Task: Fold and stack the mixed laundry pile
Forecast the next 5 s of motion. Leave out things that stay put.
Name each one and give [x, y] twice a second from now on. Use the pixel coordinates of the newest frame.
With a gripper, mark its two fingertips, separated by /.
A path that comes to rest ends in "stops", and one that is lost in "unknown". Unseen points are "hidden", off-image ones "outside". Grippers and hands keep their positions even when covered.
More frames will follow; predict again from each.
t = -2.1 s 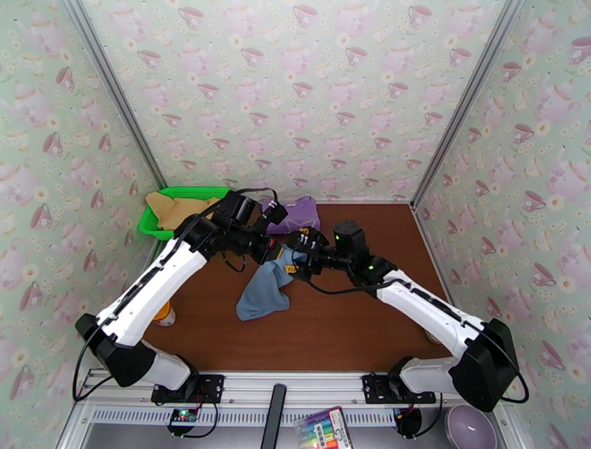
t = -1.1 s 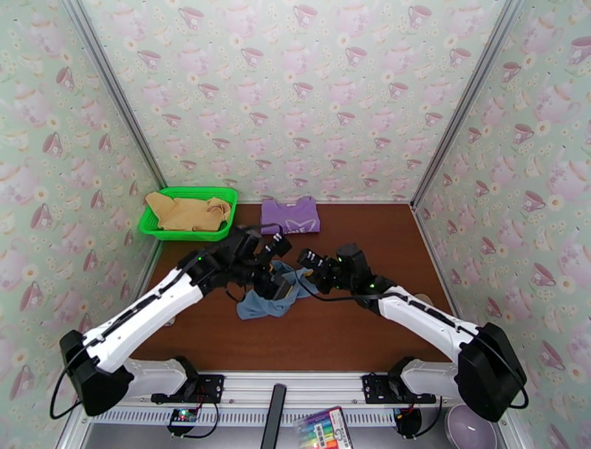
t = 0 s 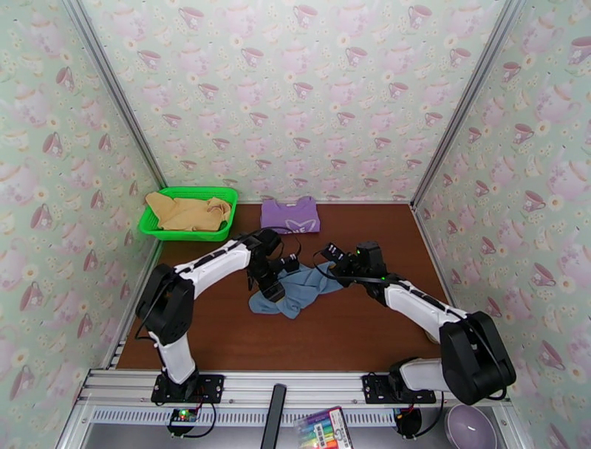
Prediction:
blue sleeveless top: [295, 289] [295, 289] [295, 289] [295, 289] [295, 289] [295, 289] [295, 289] [294, 266] [296, 241] [309, 212] [300, 267]
left gripper: [285, 296]/[274, 302] [285, 295]/[276, 301] [284, 295]/[275, 300] [284, 292]/[274, 299] [284, 289]/[273, 297] [282, 294]/[274, 299] [277, 289]/[274, 291] [259, 243]/[256, 246] [245, 205]/[244, 208] [254, 196]/[252, 200] [242, 274]/[240, 275]
right gripper: [329, 268]/[331, 271] [328, 268]/[330, 271] [328, 268]/[330, 271] [327, 268]/[329, 271] [326, 269]/[328, 272] [326, 269]/[328, 272] [325, 269]/[327, 272] [335, 241]/[337, 244] [345, 218]/[347, 221] [351, 215]/[353, 219] [344, 274]/[345, 279]

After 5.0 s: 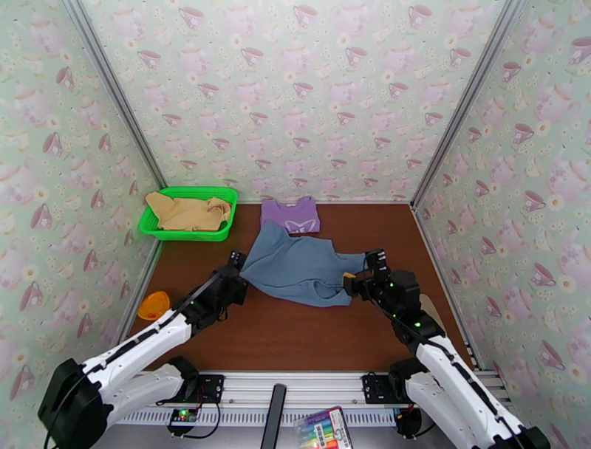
blue sleeveless top: [300, 267] [294, 269] [291, 270] [290, 269] [289, 267] [280, 251] [287, 228] [300, 180] [293, 252] [294, 258] [294, 261]
left gripper: [242, 274]/[240, 275] [233, 266]/[231, 267] [230, 265]/[228, 266] [230, 265]/[228, 266] [230, 265]/[228, 266] [196, 224]/[197, 228] [199, 193]/[201, 198] [231, 169]/[232, 173] [240, 279]/[242, 281] [231, 280]/[233, 282] [234, 282]/[236, 284]
right gripper: [344, 274]/[345, 279] [339, 273]/[343, 286] [339, 284]/[345, 297] [336, 287]/[341, 297] [335, 281]/[337, 285] [375, 233]/[377, 238] [387, 200]/[387, 204] [379, 180]/[380, 184] [354, 269]/[356, 273] [349, 290]/[351, 294] [347, 294]/[350, 301]

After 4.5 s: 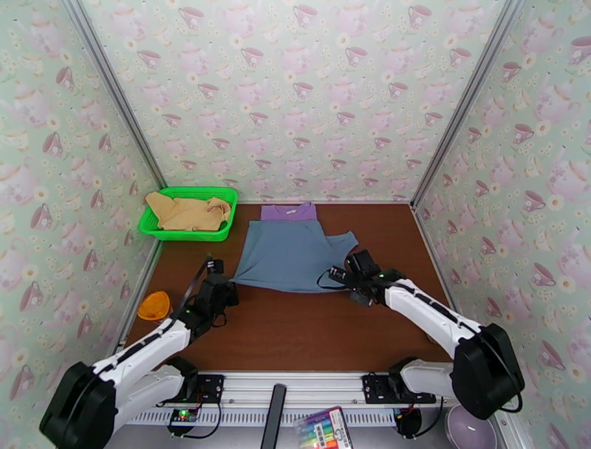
left gripper: [231, 280]/[233, 282] [234, 282]/[236, 284] [236, 285]/[239, 286] [237, 285]/[240, 286] stops
right gripper: [349, 290]/[351, 294] [347, 294]/[350, 301] [343, 299]/[348, 309] [322, 309]/[325, 322] [318, 302]/[319, 314] [317, 294]/[319, 301] [317, 286]/[320, 294] [315, 291]/[320, 302] [310, 302]/[314, 313] [305, 295]/[309, 305] [304, 292]/[309, 301]

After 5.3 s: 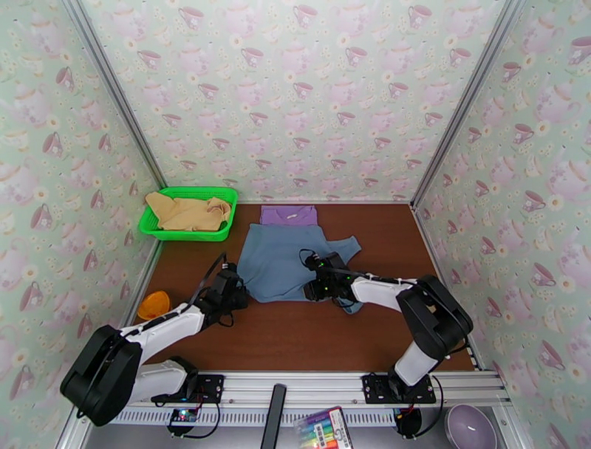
blue sleeveless top: [295, 265] [295, 265] [295, 265] [295, 265] [295, 267] [296, 273] stops
left gripper: [242, 285]/[245, 286] [242, 285]/[245, 286] [242, 285]/[245, 286] [242, 285]/[245, 286] [242, 285]/[245, 286] [241, 285]/[244, 286] [239, 286]/[242, 288] [237, 290]/[240, 291] [236, 290]/[239, 292] [232, 297]/[235, 298] [237, 295]/[240, 297]
right gripper: [305, 291]/[309, 300] [306, 292]/[310, 300] [307, 292]/[310, 299] [309, 296]/[311, 300] [313, 306]/[315, 310] [313, 323]/[317, 332] [303, 308]/[311, 319] [307, 326]/[309, 339] [307, 327]/[309, 337] [312, 331]/[314, 337] [315, 323]/[317, 328]

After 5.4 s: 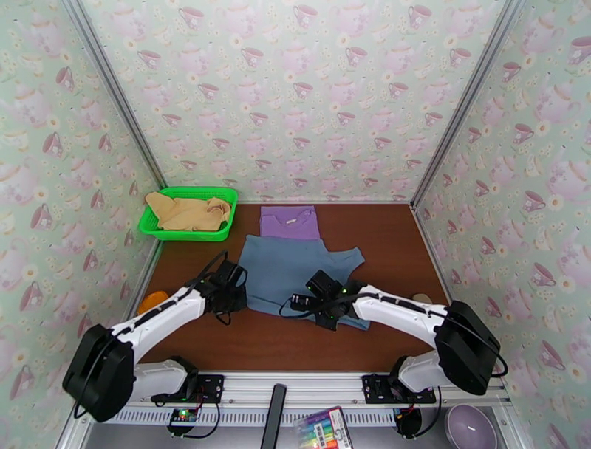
blue sleeveless top: [297, 279] [297, 279] [297, 279] [296, 279] [296, 279] [295, 283] [293, 290] stops
left gripper: [242, 294]/[245, 296] [236, 292]/[239, 294] [230, 291]/[233, 292] [230, 293]/[234, 294] [235, 297]/[239, 298] [236, 306]/[240, 307] [230, 312]/[236, 313] [226, 288]/[237, 289] [225, 257]/[239, 258] [229, 254]/[241, 255] [233, 251]/[242, 252]
right gripper: [317, 316]/[319, 321] [316, 311]/[317, 316] [314, 307]/[316, 311] [315, 307]/[317, 311] [317, 310]/[318, 315] [323, 317]/[325, 322] [332, 322]/[334, 328] [326, 292]/[329, 301] [313, 254]/[318, 264] [309, 250]/[314, 260] [306, 247]/[311, 256]

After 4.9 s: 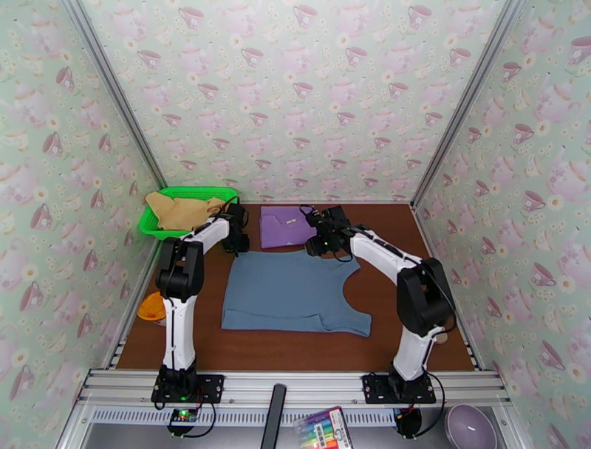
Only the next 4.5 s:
left gripper: [233, 251]/[242, 252] [235, 251]/[241, 252] [237, 251]/[240, 252] [236, 250]/[239, 251] [235, 248]/[238, 249] [232, 255]/[235, 256] [230, 275]/[233, 276] [231, 279]/[234, 280] [232, 278]/[235, 279] [232, 283]/[235, 284]
right gripper: [307, 247]/[311, 256] [305, 247]/[309, 254] [304, 247]/[306, 251] [304, 248]/[306, 251] [307, 250]/[309, 253] [311, 256]/[313, 259] [309, 278]/[311, 281] [309, 285]/[311, 287] [310, 286]/[312, 288] [312, 291]/[314, 294]

